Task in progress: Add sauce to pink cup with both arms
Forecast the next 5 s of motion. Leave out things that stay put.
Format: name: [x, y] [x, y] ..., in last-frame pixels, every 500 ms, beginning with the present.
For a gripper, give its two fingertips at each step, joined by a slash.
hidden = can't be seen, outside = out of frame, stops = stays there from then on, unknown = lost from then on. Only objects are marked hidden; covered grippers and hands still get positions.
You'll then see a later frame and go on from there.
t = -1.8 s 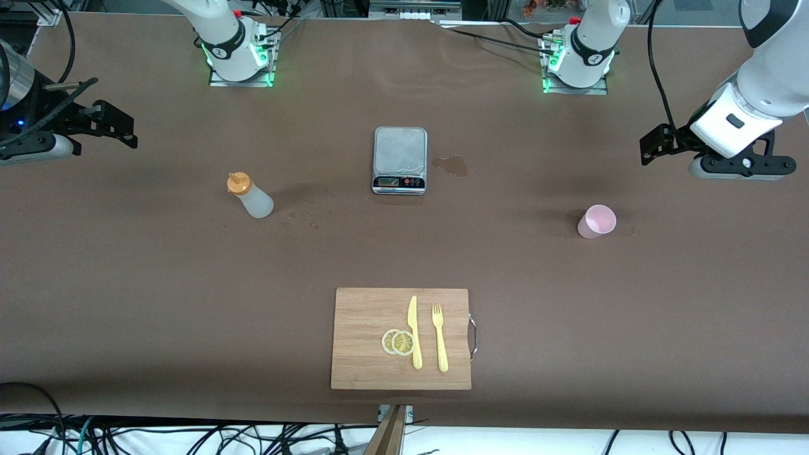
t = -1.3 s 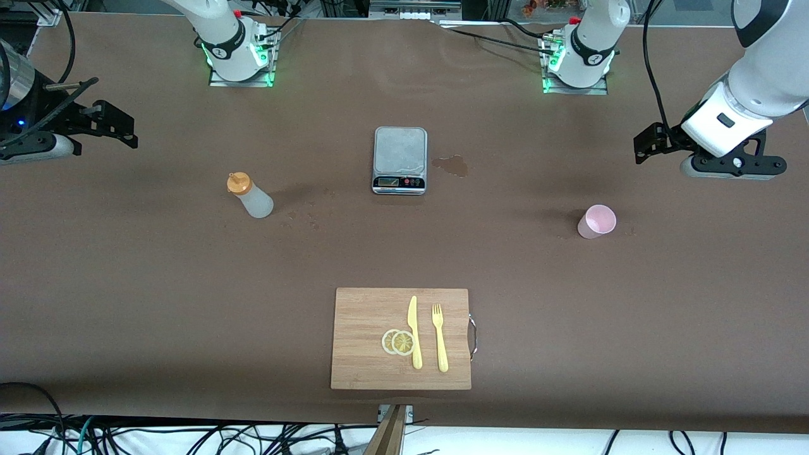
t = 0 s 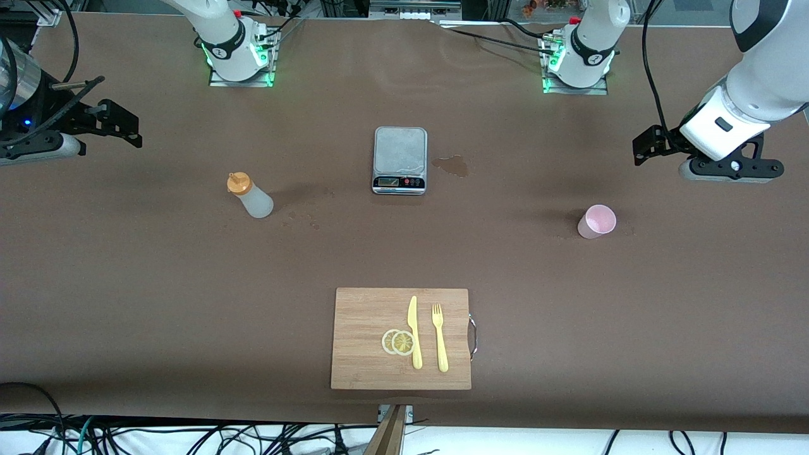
pink cup: [597, 221] [597, 221] [597, 221] [597, 221] [597, 221] [597, 221] [593, 221] [583, 219] [565, 214] [483, 179] [430, 158]
robot's left gripper: [638, 160]/[686, 162] [638, 160]/[686, 162] [638, 160]/[686, 162] [638, 176]/[683, 177] [632, 215]/[670, 216] [613, 215]/[638, 217] [608, 219]/[626, 221] [610, 221]/[611, 221] [584, 213]/[585, 213] [494, 172]/[495, 172] [422, 139]/[423, 139]

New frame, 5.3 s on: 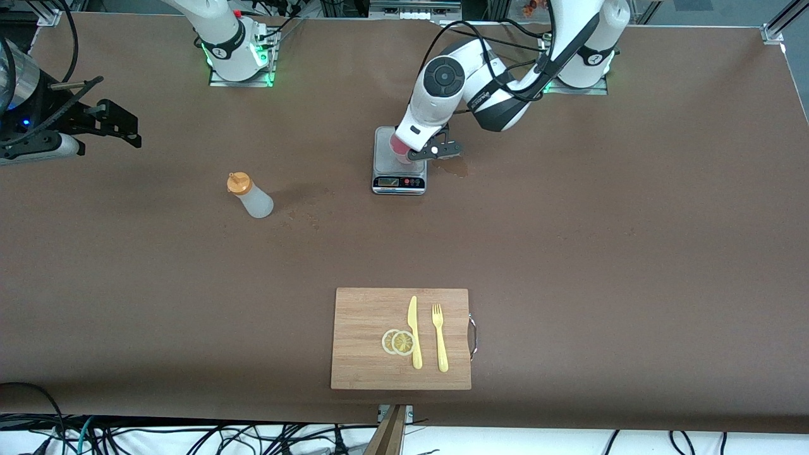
robot's left gripper: [415, 139]/[418, 138] [413, 136]/[440, 130] [487, 161]/[529, 155] [586, 177]/[633, 184] [618, 168]/[665, 173] stops
robot's right gripper: [85, 150]/[137, 144] [85, 151]/[137, 144] [71, 151]/[123, 146] [59, 145]/[112, 135] [118, 162]/[147, 124] [153, 195]/[157, 153] [184, 207]/[180, 170] [214, 209]/[209, 176] [238, 203]/[232, 172] [253, 204]/[248, 174] [259, 206]/[254, 175]

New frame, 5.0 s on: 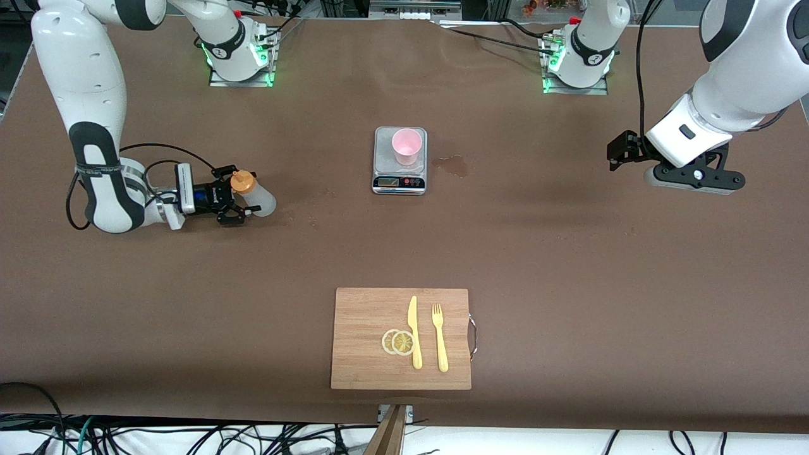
sauce bottle with orange cap: [254, 195] [257, 195] [259, 195] [261, 196] [252, 191] [285, 180] [321, 170] [344, 151] [351, 136] stops
robot's right gripper: [260, 206]/[255, 175] [271, 204]/[266, 174] [275, 192]/[274, 182] [281, 193]/[279, 184] [272, 197]/[271, 189] [299, 187]/[298, 179] [335, 179]/[335, 171] [355, 157]/[355, 150] [361, 147]/[361, 139] [354, 145]/[355, 138] [353, 145]/[353, 138]

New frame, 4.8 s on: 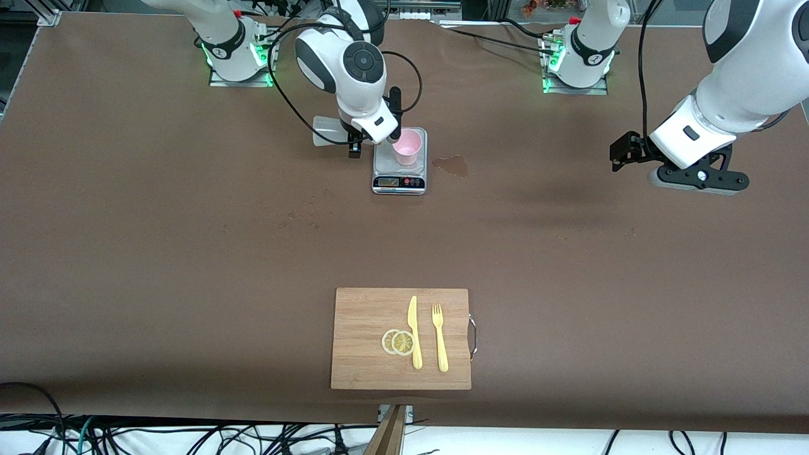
sauce bottle with orange cap: [349, 133] [350, 133] [352, 132] [356, 129] [352, 128] [339, 132] [299, 135] [223, 158] [183, 187] [170, 197] [175, 196]
robot's right gripper: [353, 145]/[353, 138] [352, 146]/[352, 139] [353, 146]/[353, 139] [363, 140]/[364, 133] [367, 135]/[368, 128] [358, 138]/[358, 129] [324, 142]/[322, 133] [243, 166]/[242, 157] [202, 190]/[201, 182] [189, 195]/[189, 187] [190, 194]/[191, 186]

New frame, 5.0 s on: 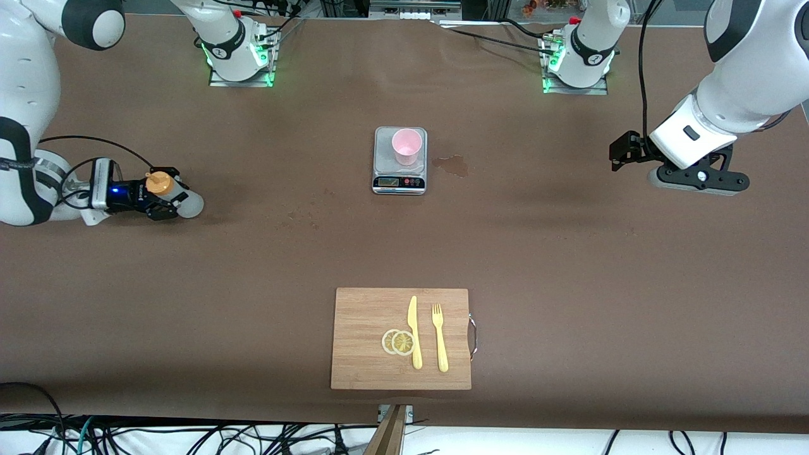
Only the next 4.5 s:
robot's right gripper: [192, 194]/[192, 186] [203, 202]/[203, 181] [192, 210]/[190, 179] [156, 206]/[152, 174] [113, 202]/[110, 166] [76, 189]/[84, 145] [41, 155]/[74, 118] [39, 141]/[89, 121] [29, 141]/[85, 130] [57, 140]/[110, 133]

